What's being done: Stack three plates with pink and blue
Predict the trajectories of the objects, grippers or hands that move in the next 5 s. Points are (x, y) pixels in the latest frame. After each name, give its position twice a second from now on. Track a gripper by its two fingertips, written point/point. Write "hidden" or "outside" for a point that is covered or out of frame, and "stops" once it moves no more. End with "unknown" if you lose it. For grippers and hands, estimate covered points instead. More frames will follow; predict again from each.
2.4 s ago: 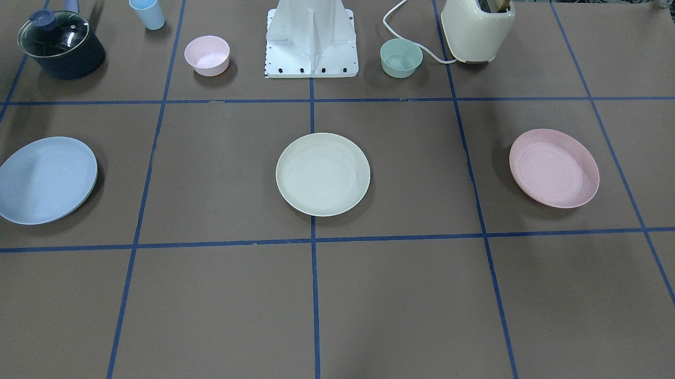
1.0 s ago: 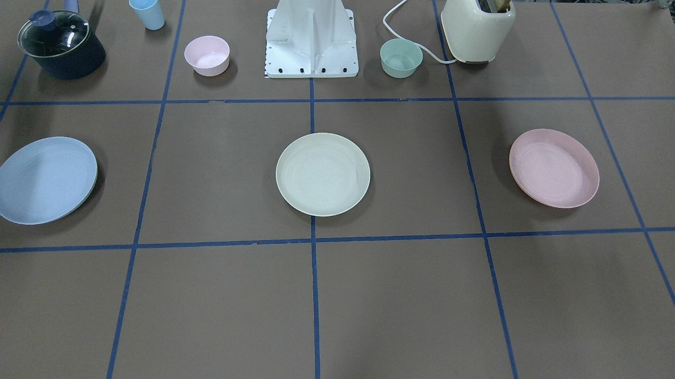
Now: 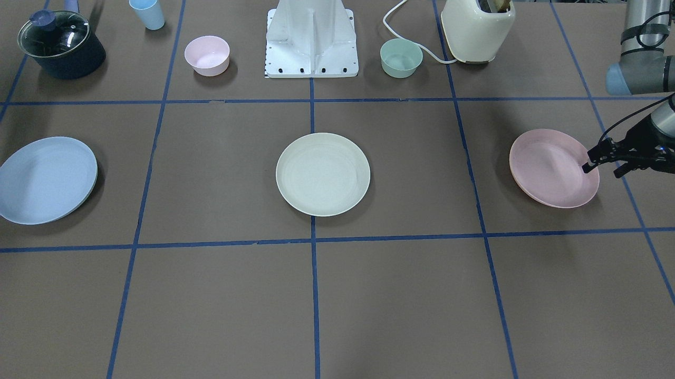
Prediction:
pink plate: (554, 167) (553, 166) (552, 165) (551, 162) (550, 157) (547, 153) (520, 168) (463, 173) (399, 173) (338, 172) (332, 169)
robot's left gripper: (613, 176)/(584, 171) (597, 177)/(573, 173) (588, 175)/(580, 174) (585, 166)/(582, 165) (585, 159)/(583, 158) (588, 158)/(587, 157) (564, 167)/(563, 167) (480, 165)/(479, 165) (402, 165)/(400, 165) (382, 161)/(380, 161) (374, 156)/(372, 156)
robot's right gripper: outside outside outside outside outside outside outside outside outside (3, 190)/outside (8, 187)/outside

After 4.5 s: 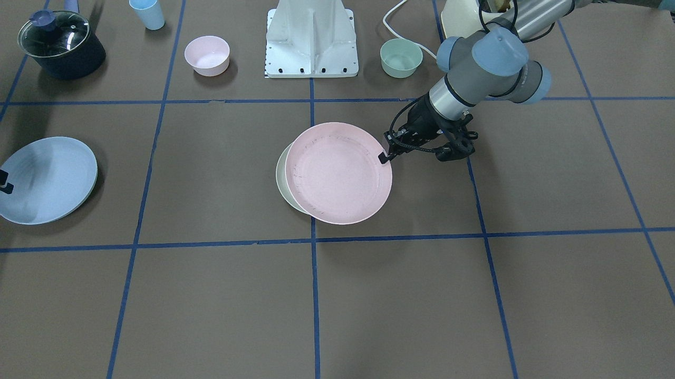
pink plate: (339, 173) (332, 169) (326, 166) (323, 168) (323, 171) stops
light blue plate: (46, 180) (55, 181) (63, 183) (71, 185) (79, 189) (132, 192) (248, 186) (310, 170) (318, 171) stops
robot's left gripper: (382, 161)/(381, 161) (374, 157)/(372, 157) (368, 154)/(366, 155) (366, 154)/(364, 154) (387, 156)/(363, 157) (439, 171)/(408, 170) (500, 178)/(465, 174) (525, 180)/(488, 176) (533, 180)/(496, 176) (542, 182)/(505, 177) (603, 179)/(562, 172)
robot's right gripper: (3, 190)/outside (7, 187)/outside (8, 185)/(2, 186) (0, 181)/outside (3, 184)/(1, 184) (84, 190)/(83, 191) (211, 181)/(210, 181) (261, 163)/(260, 164) (275, 160)/(272, 160) (269, 171)/(242, 171) (170, 178)/(127, 180)

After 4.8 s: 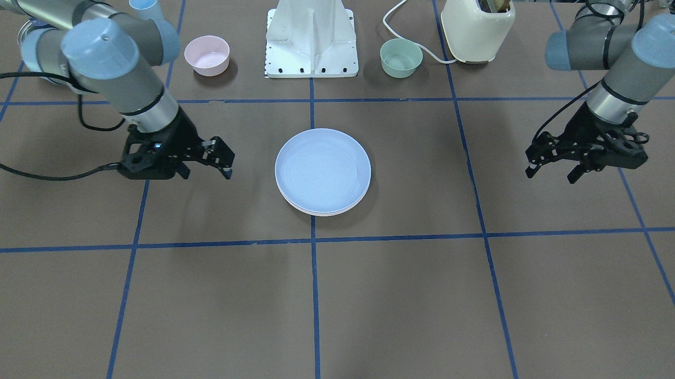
robot's left gripper: (565, 182)/(526, 176) (653, 175)/(607, 167) outside outside outside/(670, 136) outside outside stops
robot's right gripper: (228, 177)/(189, 177) (99, 179)/(51, 184) outside outside outside outside outside outside outside stops

